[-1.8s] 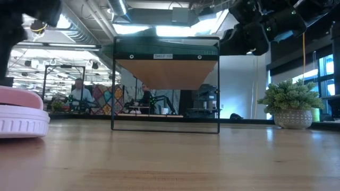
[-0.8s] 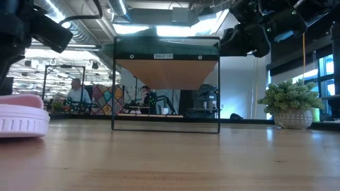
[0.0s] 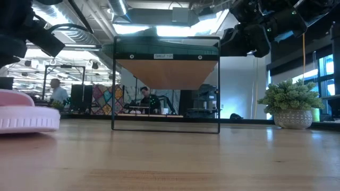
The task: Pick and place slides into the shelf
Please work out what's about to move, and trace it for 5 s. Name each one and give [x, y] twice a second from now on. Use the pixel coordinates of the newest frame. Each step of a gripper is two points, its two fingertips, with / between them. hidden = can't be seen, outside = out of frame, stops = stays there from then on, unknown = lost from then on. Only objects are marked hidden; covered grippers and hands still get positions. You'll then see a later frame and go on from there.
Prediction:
pink slide sandal: [23, 113] [23, 113] [23, 113] [20, 111] [22, 91] [25, 67] [29, 42] [30, 25] [76, 8] [83, 2] [92, 2]
robot's left gripper: outside outside outside outside outside outside [6, 56]/[6, 56] [12, 6]/[11, 6] outside outside outside
robot's right gripper: [210, 57]/[206, 55] [210, 57]/[206, 55] [210, 58]/[207, 55] [210, 58]/[207, 56] [211, 59]/[207, 56] [210, 58]/[207, 56] [210, 58]/[207, 55] [210, 58]/[207, 55] [212, 51]/[209, 49] [216, 43]/[211, 42] [224, 33]/[218, 32]

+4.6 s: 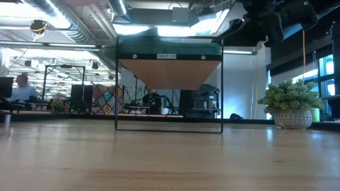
pink slide sandal: [83, 1] [95, 2] [119, 6] [138, 10] [141, 13] [141, 13] [142, 12] [145, 12] [148, 12] [151, 12] [156, 12]
robot's left gripper: outside outside outside [130, 15]/[130, 15] [134, 25]/[134, 25] [134, 25]/[134, 25] [137, 22]/[137, 22] [138, 16]/[138, 16] [145, 10]/[145, 10] [144, 10]/[145, 10] [142, 11]/[145, 10]
robot's right gripper: [217, 45]/[212, 44] [227, 22]/[221, 22] outside outside outside outside outside outside outside outside outside

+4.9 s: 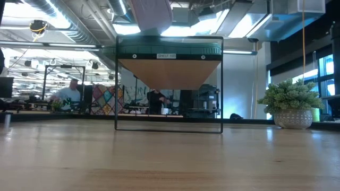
pink slide sandal: [151, 13] [176, 10] [204, 8] [243, 12] [280, 22] [294, 37] [293, 48] [286, 53] [278, 63] [270, 80] [267, 85]
robot's left gripper: [143, 11]/[145, 10] [131, 8]/[135, 7] [129, 1]/outside [121, 1]/[125, 0] [126, 10]/[129, 6] [125, 14]/[123, 5] [120, 27]/[117, 19] [117, 16]/[114, 7] [116, 17]/[113, 9] [116, 17]/[113, 10] [114, 21]/[111, 14]
robot's right gripper: outside outside outside outside outside outside outside outside [302, 32]/[295, 29] [298, 58]/[292, 56] [289, 65]/[280, 62]

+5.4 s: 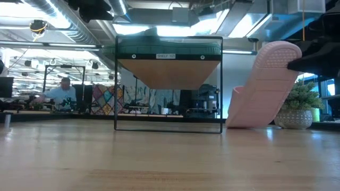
pink slide sandal: [262, 86] [259, 74] [250, 73] [243, 80] [237, 88] [233, 93] [228, 97] [224, 101] [215, 105] [210, 107] [205, 109]
robot's left gripper: [114, 21]/[111, 14] [113, 23]/[110, 16] [112, 25]/[109, 18] [112, 25]/[109, 18] [112, 25]/[109, 18] [112, 25]/[109, 18] [112, 25]/[109, 18] [112, 26]/[109, 19] stops
robot's right gripper: [286, 66]/[281, 65] [288, 45]/[282, 44] [279, 51]/[273, 49] [270, 59]/[266, 56] [265, 70]/[260, 68] [254, 86]/[250, 84] [254, 90]/[249, 87] [256, 89]/[251, 87] [244, 103]/[239, 100] [244, 105]/[235, 98] [244, 109]/[229, 102]

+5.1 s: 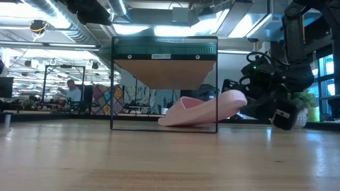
pink slide sandal: [203, 110] [203, 113] [201, 114] [196, 115] [188, 115] [181, 115] [176, 116] [172, 116] stops
robot's left gripper: [112, 27]/[110, 21] [112, 27]/[110, 21] [111, 27]/[110, 21] [111, 27]/[110, 21] [110, 29]/[108, 24] [108, 33]/[106, 27] stops
robot's right gripper: [239, 112]/[225, 105] [242, 118]/[222, 107] [238, 121]/[218, 109] [237, 123]/[220, 110] [229, 125]/[217, 112] [222, 115]/[217, 101] [215, 117]/[212, 103] [217, 119]/[215, 105] [218, 114]/[219, 100] [217, 95]/[218, 84] [228, 101]/[221, 95]

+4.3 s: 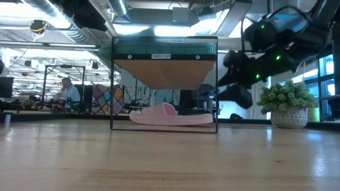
robot's left gripper: [107, 33]/[106, 27] [107, 33]/[106, 27] [107, 33]/[106, 27] [107, 33]/[106, 27] [107, 33]/[106, 27] [107, 33]/[106, 27] [107, 33]/[106, 27] [107, 33]/[106, 27] [97, 37]/[95, 24] [52, 59]/[62, 48] outside/[3, 71]
robot's right gripper: [214, 100]/[215, 87] [223, 100]/[222, 92] [228, 99]/[221, 96] [220, 100]/[221, 99] [209, 109]/[212, 106] [202, 119]/[205, 113] [206, 122]/[210, 114] [218, 98]/[221, 93] [231, 67]/[233, 70] [231, 72]/[232, 74] [231, 78]/[232, 79]

